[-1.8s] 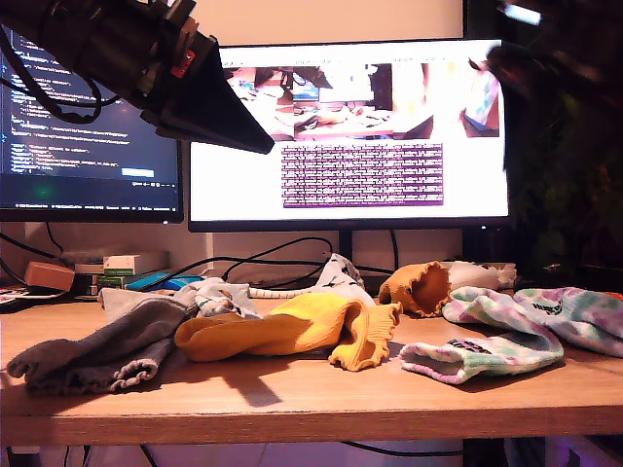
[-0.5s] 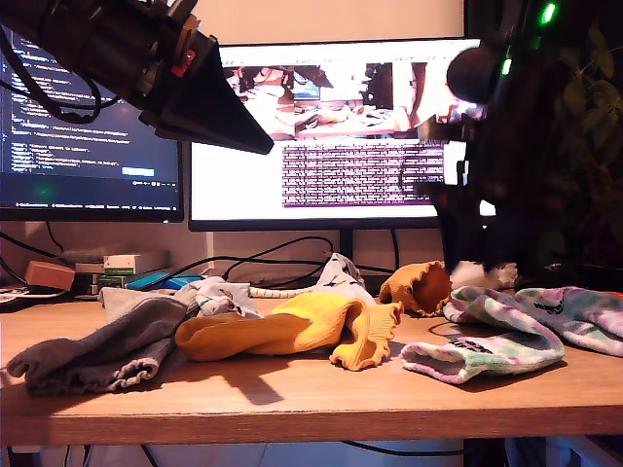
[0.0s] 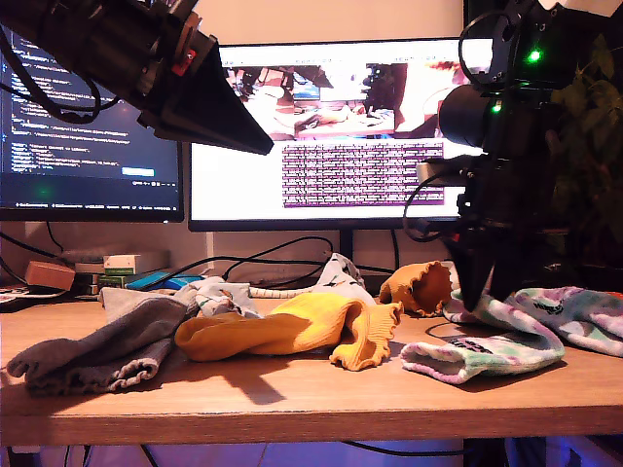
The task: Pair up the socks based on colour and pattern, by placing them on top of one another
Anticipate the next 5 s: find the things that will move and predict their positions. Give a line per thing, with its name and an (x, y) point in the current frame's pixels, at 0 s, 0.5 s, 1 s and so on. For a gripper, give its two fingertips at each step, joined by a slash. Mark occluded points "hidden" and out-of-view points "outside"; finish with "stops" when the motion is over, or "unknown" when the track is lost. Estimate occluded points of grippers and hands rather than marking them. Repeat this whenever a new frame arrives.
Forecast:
tie-dye sock: (492, 340) (483, 335) (461, 294) (441, 285) (419, 289) (410, 282) (411, 287) (419, 287) (413, 283) (405, 280) (414, 293)
left gripper: (268, 154)/(273, 145) (266, 157)/(271, 148) (270, 149)/(275, 140) (276, 132)/(281, 124) (306, 174)/(312, 166) (334, 222)/(340, 214) (338, 230)/(342, 222) (346, 216)/(338, 193) (349, 233)/(337, 205) (331, 246)/(331, 233) (336, 240)/(341, 231)
right gripper: (470, 310)/(497, 302) (472, 296)/(486, 291) (460, 227)/(467, 225) (424, 203)/(431, 203) (395, 202)/(401, 205) (386, 189)/(392, 193) (396, 197)/(402, 202) (401, 197)/(407, 201) (390, 186)/(396, 191) (385, 182)/(391, 186) (404, 212)/(419, 219)

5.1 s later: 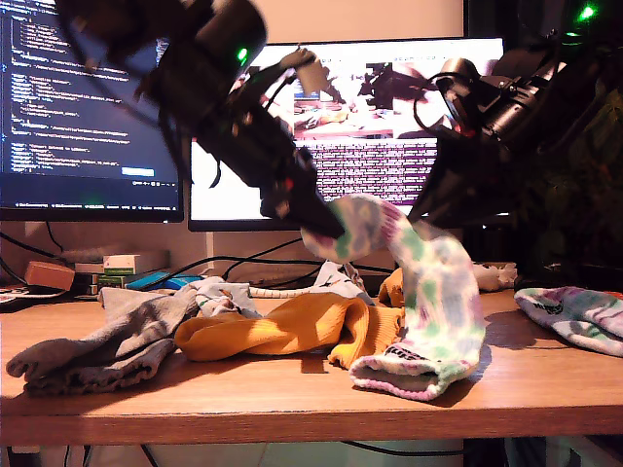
tie-dye sock: (417, 297) (417, 282) (417, 287) (416, 285) (420, 283) (449, 282) (468, 299) (478, 319) stops
left gripper: (339, 237)/(344, 230) (337, 205)/(344, 198) (336, 214)/(343, 207) (336, 212)/(343, 205) (347, 203)/(354, 196) (342, 202)/(349, 195) (338, 203)/(344, 197) stops
right gripper: (409, 220)/(426, 228) (381, 136)/(395, 153) (348, 181)/(355, 185) (352, 181)/(360, 185) (368, 181)/(376, 185) (425, 183)/(432, 186) (457, 209)/(463, 211) (489, 252)/(500, 255) (532, 230)/(556, 231) (541, 262)/(561, 260) (550, 293)/(566, 289)

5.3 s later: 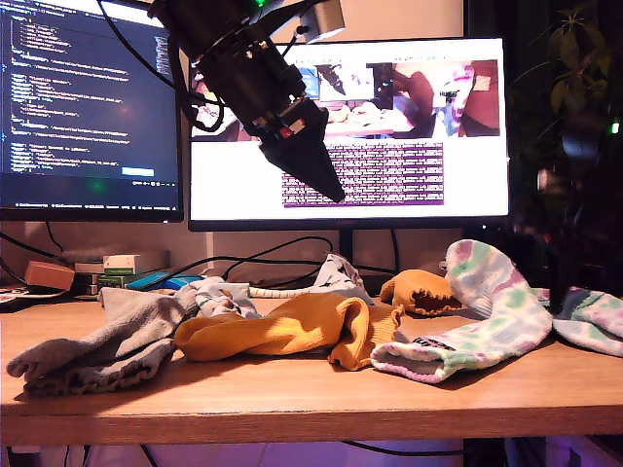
tie-dye sock: (582, 318) (586, 287) (563, 219) (516, 180) (487, 169) (458, 158) (438, 154) (426, 179) (393, 173) (382, 164) (376, 161)
left gripper: (339, 202)/(345, 196) (337, 204)/(344, 198) (352, 170)/(357, 164) (309, 115)/(327, 96) (324, 98)/(341, 69) (339, 80)/(355, 42) (358, 51)/(373, 21) (373, 21)/(380, 12) (367, 3)/(372, 2) stops
right gripper: (555, 312)/(569, 306) (565, 251)/(574, 247) (513, 170)/(521, 169) (465, 88)/(472, 90) (440, 67)/(447, 70) (415, 47)/(422, 50) (392, 31)/(398, 35) (399, 49)/(405, 54) (407, 38)/(424, 60) (403, 13)/(419, 23) (396, 0)/(408, 0)

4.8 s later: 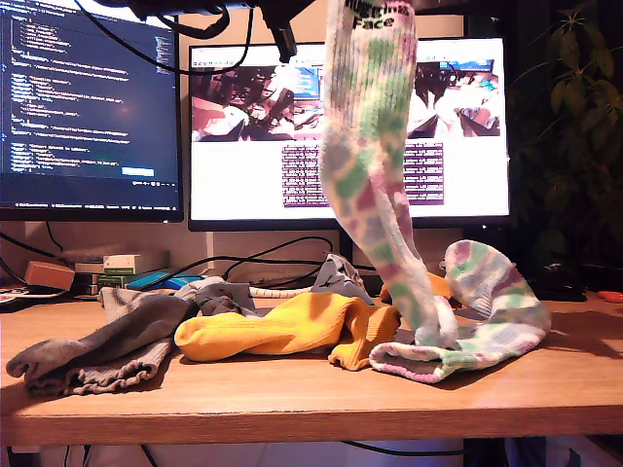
tie-dye sock: (482, 319) (482, 319) (483, 322) (485, 326) (485, 335) (485, 341) stops
tie-dye sock: (380, 161) (373, 161) (411, 161) (455, 161) (474, 195) (499, 202) (522, 187) (529, 226) (497, 269) (481, 283) (482, 300)
left gripper: (368, 0)/(372, 0) (368, 0)/(372, 0) (347, 5)/(349, 1) (324, 11)/(324, 2) (319, 17)/(319, 8) (317, 22)/(317, 12) (317, 25)/(317, 15) (315, 30)/(316, 20) (312, 35)/(313, 26) (303, 39)/(304, 30) (301, 39)/(302, 29)
right gripper: (399, 0)/(414, 0) (393, 0)/(402, 0) (426, 17)/(434, 18) (464, 35)/(471, 37) (474, 86)/(481, 88) (498, 91)/(506, 92) (525, 67)/(533, 68) (503, 133)/(511, 134) (447, 185)/(456, 185) (409, 215)/(418, 215) (426, 251)/(435, 251)

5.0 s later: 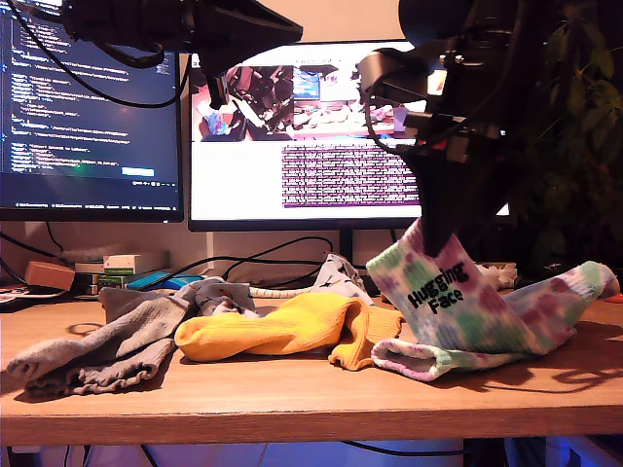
tie-dye sock: (482, 302) (487, 316) (492, 350) (492, 350) (496, 350) (487, 344) (486, 292) (497, 282) (501, 311) stops
left gripper: (301, 39)/(302, 29) (300, 38)/(301, 28) (300, 39)/(301, 29) (299, 40)/(301, 30) (299, 41)/(300, 31) (299, 41)/(300, 31) (299, 41)/(300, 31) (298, 42)/(299, 32) (291, 58)/(292, 49) (257, 136)/(260, 131) (213, 176)/(218, 170)
right gripper: (428, 255)/(437, 255) (443, 199)/(480, 204) (494, 136)/(521, 151) (550, 243)/(589, 243) (542, 295)/(577, 293) (536, 280)/(554, 278) (532, 212)/(541, 210) (528, 209)/(546, 204) (507, 218)/(543, 214) (474, 255)/(496, 255) (471, 247)/(482, 249)

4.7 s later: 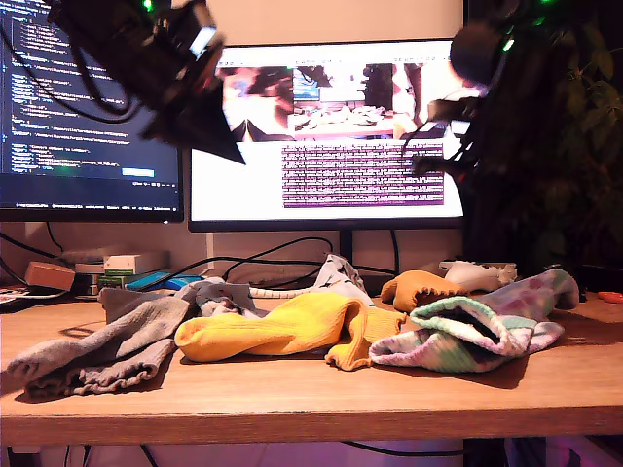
tie-dye sock: (473, 341) (473, 341) (480, 341) (515, 346) (550, 350) (567, 341) stops
tie-dye sock: (501, 311) (501, 311) (508, 313) (544, 322) (579, 331) (582, 339) (579, 334) stops
mustard yellow sock: (424, 293) (424, 293) (424, 293) (424, 293) (424, 293) (424, 293) (424, 293) (424, 293) (424, 293) (428, 298) (435, 301)
left gripper: (242, 164)/(246, 161) (194, 183)/(199, 177) (158, 197)/(164, 188) (176, 188)/(182, 180) (194, 180)/(200, 172) (204, 178)/(210, 170) (206, 175)/(212, 167) (209, 172)/(215, 164) (217, 165)/(223, 156) (233, 176)/(239, 170) (267, 269)/(270, 259)
right gripper: (467, 258)/(480, 260) (474, 240)/(483, 242) (485, 234)/(492, 237) (515, 277)/(523, 278) (545, 319)/(554, 319) (574, 328)/(582, 328) (481, 249)/(489, 250) (428, 279)/(436, 280) (394, 260)/(416, 260) (402, 284)/(420, 286) (417, 300)/(429, 301)

